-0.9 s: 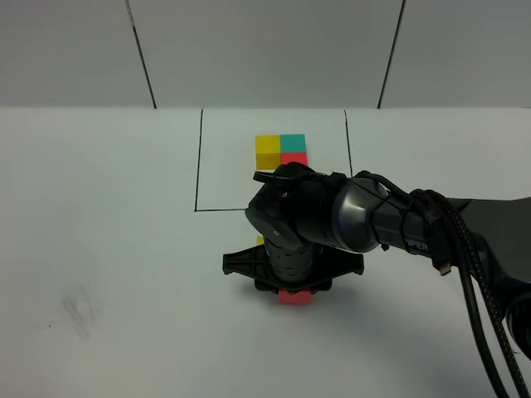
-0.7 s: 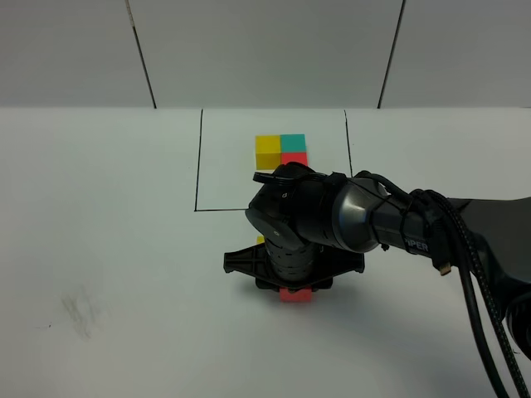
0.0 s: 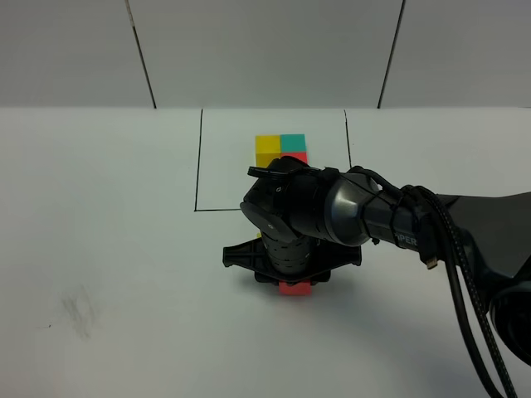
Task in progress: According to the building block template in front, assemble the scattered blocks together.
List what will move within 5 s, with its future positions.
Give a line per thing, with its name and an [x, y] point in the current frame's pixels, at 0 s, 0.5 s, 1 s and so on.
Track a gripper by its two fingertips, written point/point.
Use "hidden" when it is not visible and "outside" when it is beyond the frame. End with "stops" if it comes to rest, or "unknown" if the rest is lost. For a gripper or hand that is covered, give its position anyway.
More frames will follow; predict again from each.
black gripper: [278, 276]/[310, 276] [283, 275]/[316, 275] [283, 275]/[316, 275] [284, 280]/[317, 280] [281, 279]/[313, 279] [283, 279]/[315, 279] [283, 279]/[315, 279] [283, 280]/[315, 280] [283, 280]/[317, 280] [277, 282]/[320, 279] [279, 272]/[332, 266]

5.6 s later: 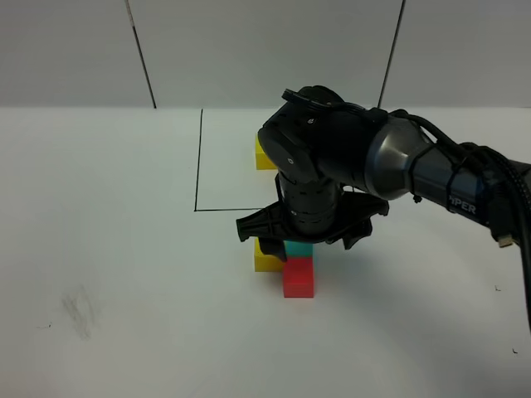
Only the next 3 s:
black gripper: [282, 258]/[348, 247] [377, 187]/[453, 170] [481, 130]/[529, 108] outside outside outside outside

